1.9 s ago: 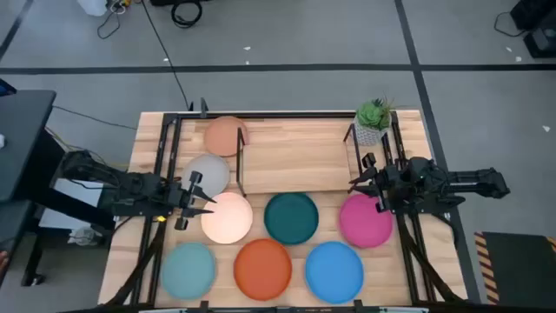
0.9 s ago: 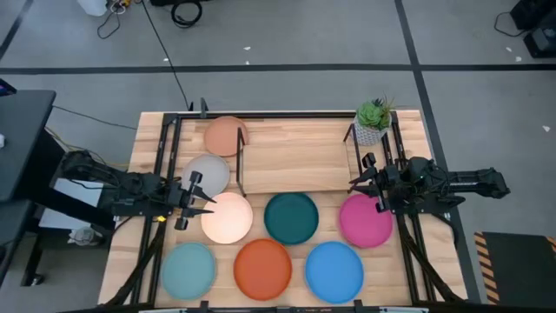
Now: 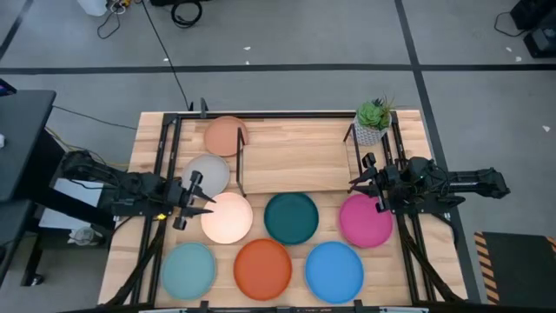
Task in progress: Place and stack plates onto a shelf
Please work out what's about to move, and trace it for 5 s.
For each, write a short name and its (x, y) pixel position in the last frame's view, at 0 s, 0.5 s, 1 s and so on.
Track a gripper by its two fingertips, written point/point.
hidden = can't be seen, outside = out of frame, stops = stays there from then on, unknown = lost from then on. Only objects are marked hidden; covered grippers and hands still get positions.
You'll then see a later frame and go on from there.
blue plate: (334, 272) (334, 272) (334, 272) (334, 272) (334, 272) (334, 272) (334, 272) (334, 268) (332, 262) stops
robot's left gripper: (217, 203)/(214, 211) (214, 202)/(210, 210) (212, 191)/(209, 199) (213, 192)/(210, 200) (223, 198)/(221, 206) (238, 203)/(239, 211) (253, 210)/(254, 218) (251, 192)/(254, 199) (250, 185)/(252, 192) (251, 209)/(251, 217) (252, 211)/(252, 219)
robot's right gripper: (350, 187)/(348, 183) (357, 182)/(356, 178) (340, 198)/(338, 195) (331, 194)/(331, 189) (325, 208)/(325, 204) (334, 206)/(334, 202) (360, 205)/(361, 201) (366, 190)/(366, 187) (361, 184)/(361, 181) (321, 228)/(320, 224) (305, 254)/(303, 245)

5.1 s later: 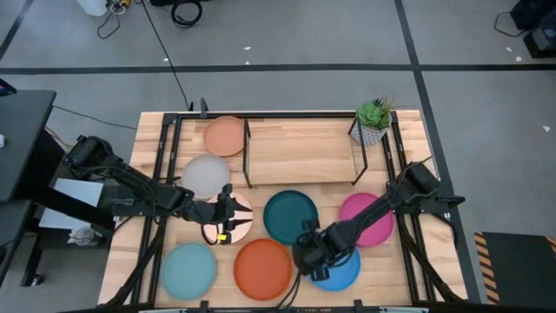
blue plate: (332, 261) (331, 260) (331, 260) (332, 260) (331, 258) (324, 249) (315, 233) (311, 209) (316, 190) (321, 175) (324, 163)
robot's left gripper: (252, 211)/(253, 220) (252, 211)/(253, 220) (252, 212)/(252, 220) (251, 223)/(251, 231) (251, 229)/(250, 237) (253, 238)/(250, 247) (249, 240)/(247, 249) (246, 245)/(244, 254) (248, 240)/(246, 249) stops
robot's right gripper: (307, 257)/(306, 247) (318, 292)/(317, 281) (333, 295)/(332, 284) (339, 290)/(339, 287) (338, 297)/(338, 296) (334, 280)/(334, 279) (328, 261)/(327, 260) (319, 238)/(319, 237) (324, 217)/(324, 217) (327, 198)/(326, 197) (324, 185)/(324, 184)

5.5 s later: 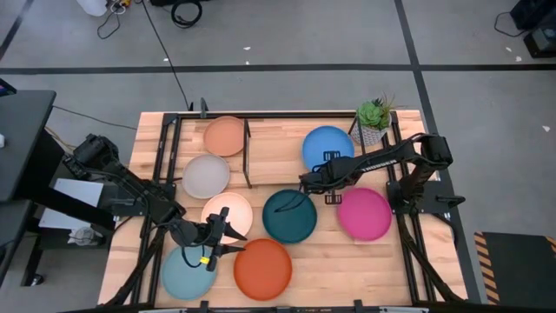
dark teal plate: (289, 217) (289, 217) (289, 217) (289, 217) (290, 217) (292, 220) (298, 232) (298, 231) (309, 207) (321, 181) (329, 158)
robot's right gripper: (330, 178)/(330, 177) (331, 183)/(331, 180) (330, 188)/(330, 182) (317, 232)/(315, 224) (310, 239)/(308, 232) (311, 240)/(310, 237) (316, 253)/(316, 253) (313, 259)/(313, 259) (322, 230)/(322, 229) (328, 208)/(328, 207) (331, 184)/(331, 184)

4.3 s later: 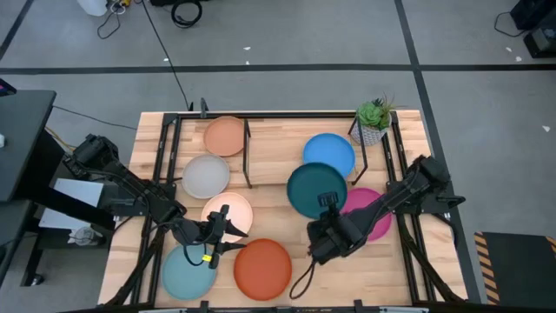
dark teal plate: (317, 190) (326, 167) (329, 158) stops
robot's right gripper: (325, 218)/(325, 217) (331, 192)/(331, 192) (328, 179)/(328, 179) (328, 181)/(328, 179) (327, 182)/(328, 179) (317, 207)/(317, 204) (334, 233)/(334, 230) (346, 233)/(348, 227) (349, 235)/(351, 229) stops

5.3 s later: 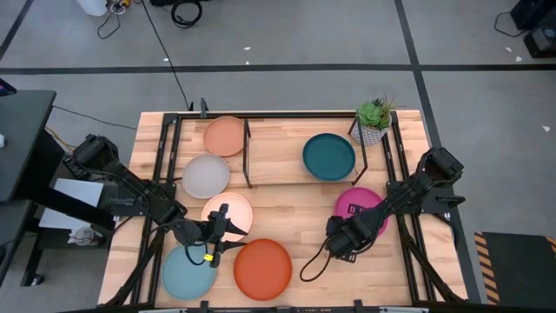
magenta plate: (361, 214) (354, 210) (354, 210) (352, 210) (346, 213) (335, 221) (331, 218) (327, 209) (324, 188) (326, 170) (328, 158)
robot's right gripper: (347, 237)/(348, 233) (347, 238)/(348, 235) (348, 238)/(349, 235) (348, 235)/(348, 235) (342, 239)/(342, 239) (336, 248)/(336, 248) (330, 252)/(330, 252) (331, 239)/(331, 239) (327, 215)/(327, 215) (329, 197)/(329, 197) (328, 183)/(328, 182)

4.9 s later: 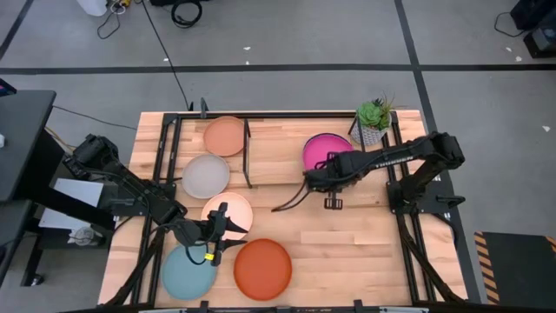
robot's left gripper: (248, 232)/(247, 241) (248, 232)/(247, 241) (248, 232)/(247, 241) (248, 233)/(247, 241) (238, 276)/(233, 284) (247, 282)/(244, 291) (242, 287)/(240, 297) (230, 262)/(231, 271) (223, 239)/(224, 246) (223, 242)/(223, 243) (230, 252)/(230, 252)
robot's right gripper: (329, 184)/(329, 184) (326, 179)/(327, 178) (325, 180)/(326, 176) (328, 183)/(329, 177) (319, 194)/(320, 188) (313, 220)/(314, 213) (316, 234)/(316, 227) (314, 234)/(314, 227) stops

